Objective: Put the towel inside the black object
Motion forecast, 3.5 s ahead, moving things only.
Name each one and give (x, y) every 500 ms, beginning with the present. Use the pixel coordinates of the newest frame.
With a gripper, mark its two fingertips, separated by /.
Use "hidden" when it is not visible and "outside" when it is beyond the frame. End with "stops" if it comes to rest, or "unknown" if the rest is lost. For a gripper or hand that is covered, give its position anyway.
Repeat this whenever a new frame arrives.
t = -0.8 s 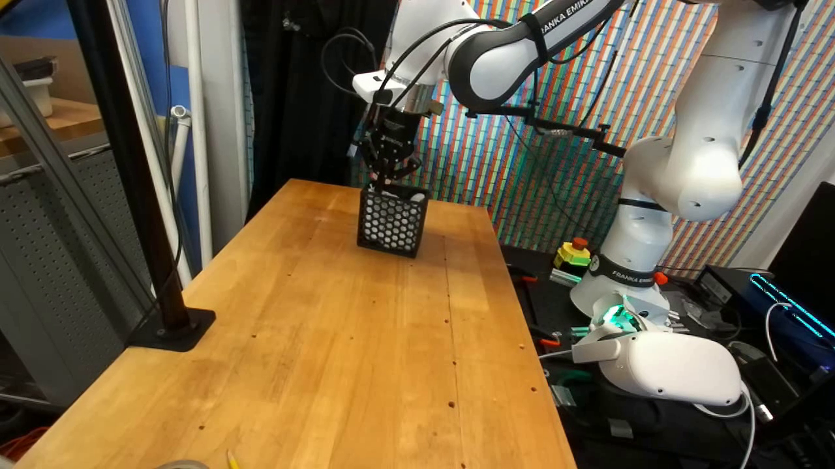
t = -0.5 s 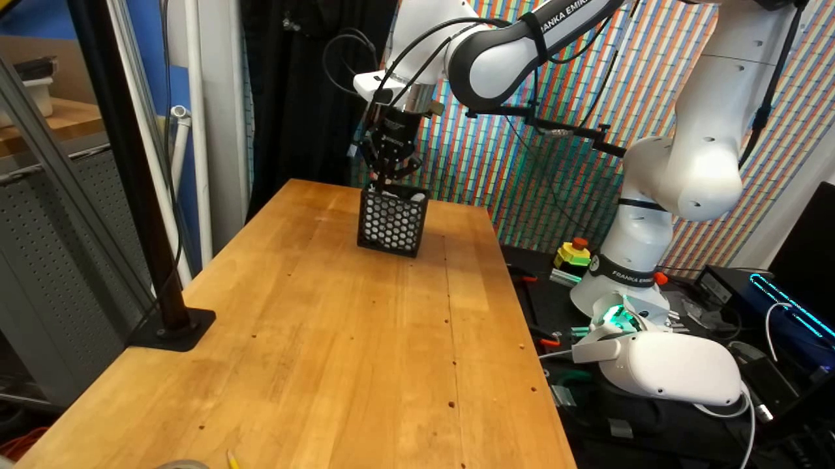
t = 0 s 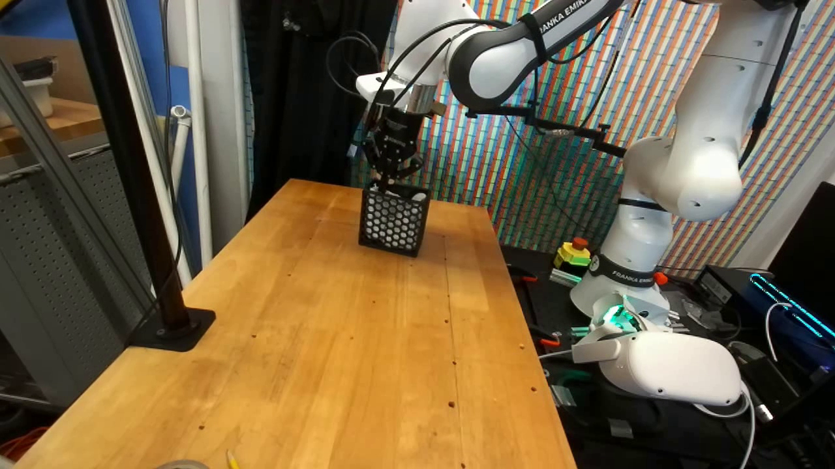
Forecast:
gripper: (382, 190)/(384, 191) (396, 201)/(398, 202) (396, 216)/(398, 217) (395, 225)/(397, 226) (395, 226)/(398, 226) (384, 204)/(403, 210) (377, 155)/(413, 172) (377, 135)/(413, 156)

